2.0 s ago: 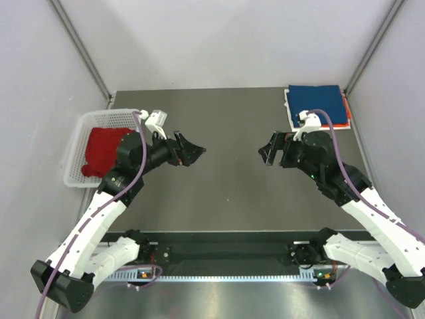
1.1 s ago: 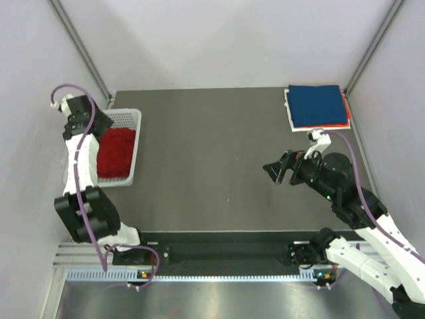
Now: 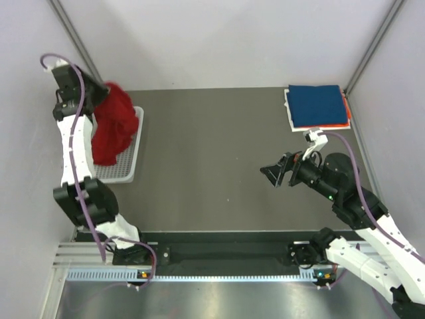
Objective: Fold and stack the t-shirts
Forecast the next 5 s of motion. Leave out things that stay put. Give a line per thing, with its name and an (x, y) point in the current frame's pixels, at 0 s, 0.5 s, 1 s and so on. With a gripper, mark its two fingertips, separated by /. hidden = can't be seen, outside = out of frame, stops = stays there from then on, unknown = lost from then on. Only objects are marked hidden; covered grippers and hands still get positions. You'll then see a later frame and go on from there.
red t-shirt: (112, 125) (194, 153) (245, 169) (245, 169) (245, 169) (246, 161) (251, 125) (248, 151) (247, 161) stops
robot's left gripper: (109, 89)/(109, 89) (221, 107)/(221, 107) (196, 179)/(209, 176) (202, 160)/(217, 157) (217, 142)/(229, 138) (223, 134)/(223, 134) (184, 91)/(184, 91) (187, 178)/(188, 178) (177, 169)/(190, 164) (188, 163)/(201, 159) (195, 163)/(206, 160)
robot's right gripper: (262, 166)/(282, 160) (269, 165)/(290, 161) (275, 174)/(293, 175) (280, 163)/(292, 166) (275, 160)/(289, 163) (282, 143)/(282, 143) (318, 106)/(318, 106) (316, 174)/(318, 175) (279, 153)/(288, 154) (298, 155)/(307, 161) (297, 162)/(305, 168)

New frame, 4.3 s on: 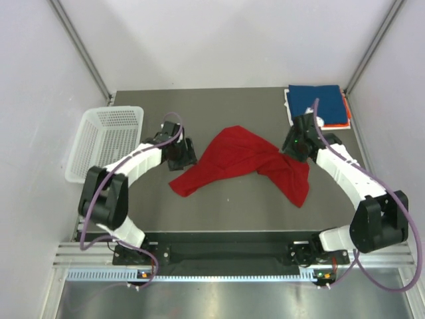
robot's left gripper: (184, 168)/(197, 164) (192, 165)/(204, 162) (199, 164)/(203, 163) (199, 162)/(201, 162) (171, 163)/(180, 158) (161, 162)/(170, 157) (161, 164)/(171, 159) (171, 179)/(182, 173) (184, 160)/(195, 154) (199, 154)/(209, 150) (205, 177)/(209, 176)
robot's right gripper: (283, 152)/(293, 156) (298, 164)/(307, 169) (297, 158)/(305, 163) (283, 155)/(294, 159) (213, 150)/(220, 147) (200, 165)/(206, 160) (204, 162)/(204, 162) (219, 146)/(219, 146) (243, 163)/(243, 163) (244, 165)/(244, 165) (245, 173)/(245, 173)

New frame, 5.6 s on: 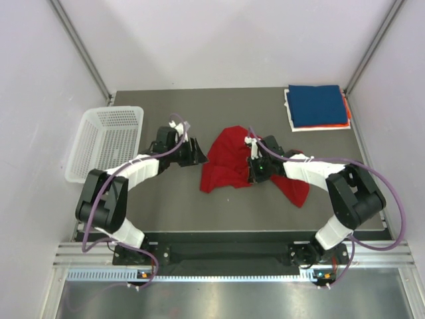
red t-shirt: (254, 165) (254, 165) (254, 165) (254, 165) (254, 165) (254, 165) (254, 165) (251, 161) (246, 159) (245, 161) (243, 160)
robot's left gripper: (200, 162)/(208, 161) (212, 162)/(219, 162) (215, 166)/(220, 166) (220, 165)/(220, 165) (218, 165)/(221, 165) (218, 166)/(221, 166) (218, 169)/(218, 169) (194, 136)/(194, 136) (150, 131)/(150, 131) (157, 146)/(157, 146) (145, 146)/(145, 146)
robot's right gripper: (249, 181)/(249, 181) (249, 180)/(249, 180) (249, 180)/(249, 180) (249, 180)/(249, 180) (249, 180)/(249, 180) (249, 179)/(249, 179) (249, 180)/(249, 180) (265, 152)/(277, 154) (301, 177)/(311, 182) (298, 162)/(306, 167) (291, 164)/(301, 170)

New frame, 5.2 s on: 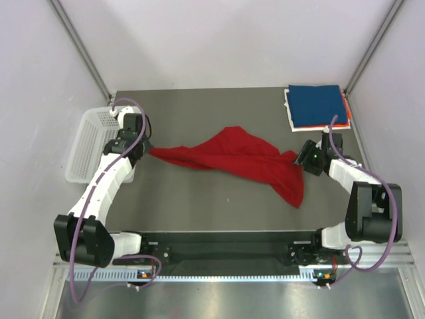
red t-shirt: (242, 160) (242, 160) (247, 151) (247, 149) (241, 156) (239, 159) (239, 159) (239, 159) (239, 159) (241, 158) (240, 152)
robot's left gripper: (142, 147)/(142, 147) (144, 145)/(144, 145) (149, 132)/(149, 132) (150, 131)/(150, 131) (156, 152)/(156, 152) (159, 152)/(159, 152) (161, 150)/(161, 150) (161, 151)/(161, 151) (162, 151)/(162, 151) (162, 152)/(162, 152) (156, 103)/(156, 103)
robot's right gripper: (294, 162)/(305, 168) (293, 161)/(302, 166) (305, 147)/(305, 147) (305, 157)/(306, 157) (298, 169)/(306, 173) (303, 170)/(309, 176) (300, 174)/(305, 182) (300, 176)/(304, 183) (301, 170)/(304, 176) (301, 176)/(302, 178) (321, 125)/(321, 125)

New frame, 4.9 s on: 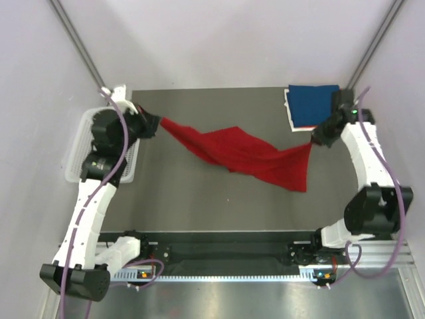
red t-shirt: (244, 154) (218, 138) (249, 202) (239, 174) (224, 137) (229, 168) (224, 154) (217, 137) (230, 165) (218, 194) (206, 208)
robot's left gripper: (160, 117)/(160, 117) (109, 93)/(109, 93) (69, 109)/(69, 109) (140, 74)/(140, 74) (100, 75)/(100, 75) (74, 86)/(74, 86) (112, 63)/(112, 63) (67, 78)/(67, 78) (87, 85)/(87, 85) (29, 159)/(29, 159) (40, 135)/(40, 135)
robot's right gripper: (314, 142)/(314, 142) (386, 101)/(386, 101) (423, 121)/(423, 121) (351, 88)/(351, 88) (382, 92)/(382, 92) (396, 104)/(396, 104) (371, 77)/(371, 77) (388, 102)/(389, 102) (386, 112)/(386, 112) (416, 163)/(416, 163) (416, 156)/(416, 156)

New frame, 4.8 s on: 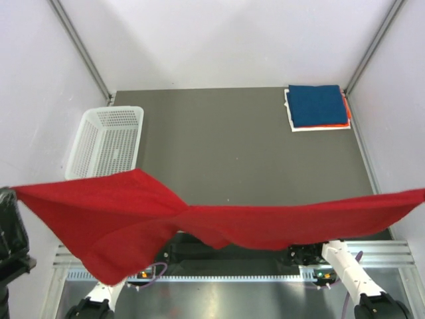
red t-shirt: (196, 223) (227, 177) (235, 151) (235, 147) (236, 150) (237, 153) (238, 159) stops
robot's left gripper: (7, 179)/(7, 179) (136, 47)/(136, 47) (174, 68)/(174, 68) (179, 66)/(179, 66) (182, 88)/(182, 88) (176, 98)/(176, 98) (179, 132)/(179, 132) (181, 159)/(184, 159) (172, 148)/(177, 147) (164, 170)/(175, 166) (163, 183)/(174, 177)
robot's right gripper: outside (350, 89)/(351, 89) (304, 86)/(304, 86) (296, 82)/(296, 82) (295, 86)/(295, 86) (307, 95)/(307, 95) (305, 113)/(305, 113) (307, 120)/(307, 120) (313, 132)/(316, 134) (320, 164)/(322, 166) (322, 166)/(326, 171)

